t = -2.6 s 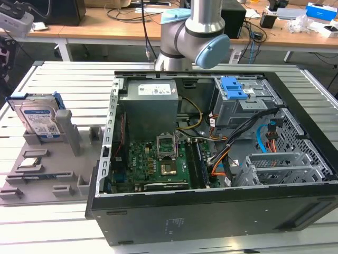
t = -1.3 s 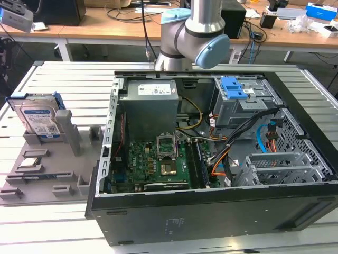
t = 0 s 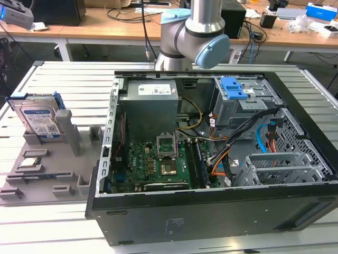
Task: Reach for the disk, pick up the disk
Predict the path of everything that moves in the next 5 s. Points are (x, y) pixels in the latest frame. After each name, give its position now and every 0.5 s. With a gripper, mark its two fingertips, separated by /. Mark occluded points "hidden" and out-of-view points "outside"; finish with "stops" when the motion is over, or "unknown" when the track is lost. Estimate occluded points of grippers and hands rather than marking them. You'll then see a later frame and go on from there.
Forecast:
gripper: outside outside outside (2, 94)/outside (4, 89)/outside (5, 87)/outside (8, 83)/outside (10, 80)/outside (12, 78)/(2, 92) (13, 76)/(4, 90) (15, 79)/(6, 93)

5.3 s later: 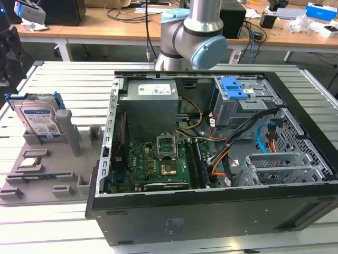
gripper: (17, 82)/(8, 96) (18, 87)/(10, 101) (21, 92)/(13, 106) (24, 95)/(16, 109) (25, 97)/(18, 111) (26, 98)/(19, 112) (27, 99)/(20, 113) (28, 101)/(21, 115) (29, 102)/(22, 117) (31, 105)/(24, 119) (31, 105)/(24, 120)

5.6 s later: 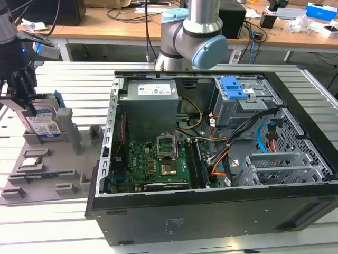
hard disk in blue caddy: (40, 115) (40, 115) (40, 115) (40, 115) (39, 114) (38, 111) (37, 108) (34, 107) (30, 106) (29, 102) (27, 98)
gripper: (30, 109)/(26, 118) (30, 110)/(27, 117) (30, 110)/(27, 117) (30, 110)/(27, 117) (29, 108)/(26, 116) (28, 105)/(24, 113) (25, 101)/(21, 108) (24, 98)/(20, 105) (22, 94)/(18, 102) (20, 90)/(15, 98) (17, 86)/(13, 93)

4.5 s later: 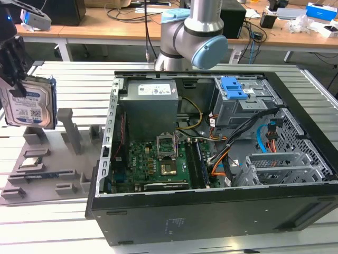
hard disk in blue caddy: (29, 102) (27, 98) (25, 95) (24, 91) (21, 85) (19, 80) (17, 74) (15, 68) (13, 62) (11, 56) (9, 51)
gripper: (20, 90)/(15, 98) (17, 86)/(13, 93) (15, 82)/(10, 89) (12, 77)/(7, 84) (9, 71)/(4, 78) (6, 65)/(1, 72) (3, 58)/outside (0, 53)/outside outside outside outside

